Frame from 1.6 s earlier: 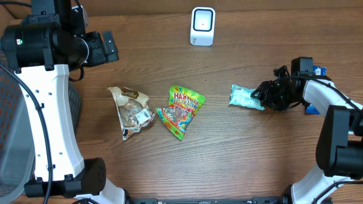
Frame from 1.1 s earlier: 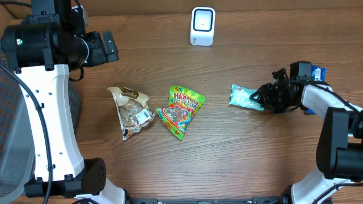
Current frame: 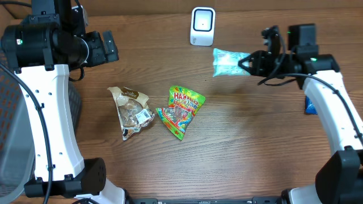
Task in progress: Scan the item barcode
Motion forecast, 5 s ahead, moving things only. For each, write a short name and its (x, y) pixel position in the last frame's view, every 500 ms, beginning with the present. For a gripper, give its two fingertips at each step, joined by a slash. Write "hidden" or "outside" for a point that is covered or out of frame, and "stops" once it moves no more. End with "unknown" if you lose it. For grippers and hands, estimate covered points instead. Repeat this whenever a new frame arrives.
light teal packet: (232, 63) (226, 40) (219, 17) (216, 5) (217, 8) (218, 9) (218, 9) (218, 9) (210, 25) (215, 47) (277, 67)
robot's right gripper: (238, 64)/(239, 64) (233, 31)/(234, 31) outside (214, 8)/(214, 8) (223, 11)/(223, 11) (223, 11)/(223, 11) (223, 11)/(223, 11) (222, 11)/(222, 11) (213, 18)/(213, 18) (227, 57)/(228, 57) (288, 72)/(288, 72)

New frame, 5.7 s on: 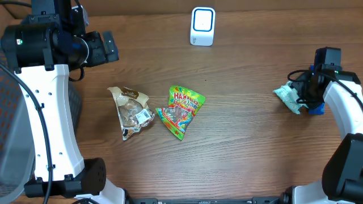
green Haribo candy bag: (181, 111) (181, 111) (181, 111) (181, 111) (181, 111) (181, 111) (180, 111) (184, 109) (191, 107) (202, 102) (214, 97)
robot's right gripper: (294, 86)/(306, 99) (266, 61)/(284, 72) (207, 80)/(226, 86) (198, 88)/(217, 96) (185, 97)/(205, 105) (175, 99)/(195, 106) (176, 108)/(193, 115) (181, 114)/(181, 114) (204, 102)/(204, 102) (219, 85)/(228, 88) (195, 99)/(215, 91)

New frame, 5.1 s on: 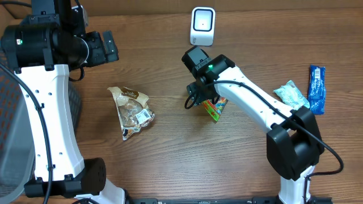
green Haribo candy bag: (216, 96) (218, 95) (219, 95) (220, 95) (214, 97) (208, 99) (208, 102) (212, 105) (215, 108) (216, 107) (220, 103)
robot's right gripper: (197, 98)/(216, 90) (201, 103)/(218, 95) (202, 107)/(218, 98) (212, 103)/(213, 103) (181, 93)/(181, 92) (192, 97)/(192, 97) (219, 104)/(223, 105) (238, 71)/(245, 73) (224, 92)/(224, 92) (221, 103)/(221, 103) (216, 71)/(226, 72)

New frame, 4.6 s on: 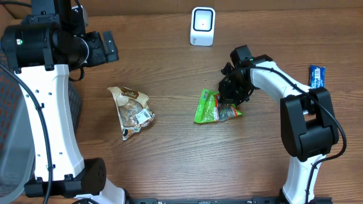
green Haribo candy bag: (216, 107) (220, 103) (220, 102) (222, 97) (224, 95) (230, 97) (243, 97) (243, 97) (241, 96) (238, 92) (227, 69)
robot's right gripper: (221, 102)/(221, 102) (220, 70)/(228, 71) (226, 111)/(229, 111) (243, 93)/(252, 93) (217, 74)/(226, 75) (215, 104)/(222, 104) (219, 83)/(235, 83) (244, 88)/(266, 92) (243, 98)/(260, 100) (242, 99)/(244, 100) (233, 71)/(235, 71)

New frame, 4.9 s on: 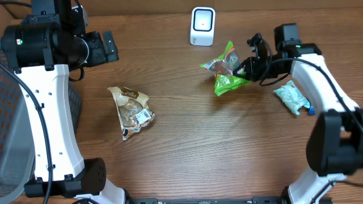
green Haribo candy bag: (227, 70) (225, 61) (224, 43) (223, 26) (222, 11) (219, 10) (212, 9) (208, 9) (205, 11) (195, 28) (205, 53)
robot's right gripper: (234, 73)/(235, 73) (235, 63)/(236, 63) (233, 56)/(234, 56) (241, 43)/(242, 43) (235, 8)/(235, 8) (226, 18)/(226, 18) (218, 8)/(218, 8) (214, 7)/(214, 7) (213, 9)/(213, 9) (203, 20)/(203, 20) (180, 51)/(180, 50)

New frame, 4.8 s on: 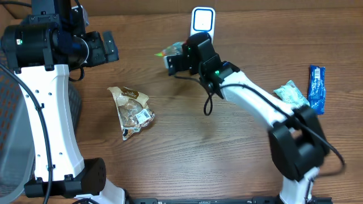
green Haribo candy bag: (181, 53) (239, 54) (297, 56) (306, 85) (305, 89) stops
beige and clear snack bag: (131, 111) (131, 111) (131, 111) (131, 111) (131, 111) (131, 111) (131, 111) (133, 110) (135, 110) (147, 110) (167, 119)
robot's right gripper: (187, 47)/(187, 47) (204, 63)/(204, 63) (308, 64)/(308, 64) (308, 88)/(312, 91) (300, 76)/(323, 90) (251, 48)/(268, 56) (162, 87)/(180, 83) (140, 109)/(155, 105) (149, 111)/(155, 111) (157, 116)/(162, 117) (179, 125)/(185, 126)

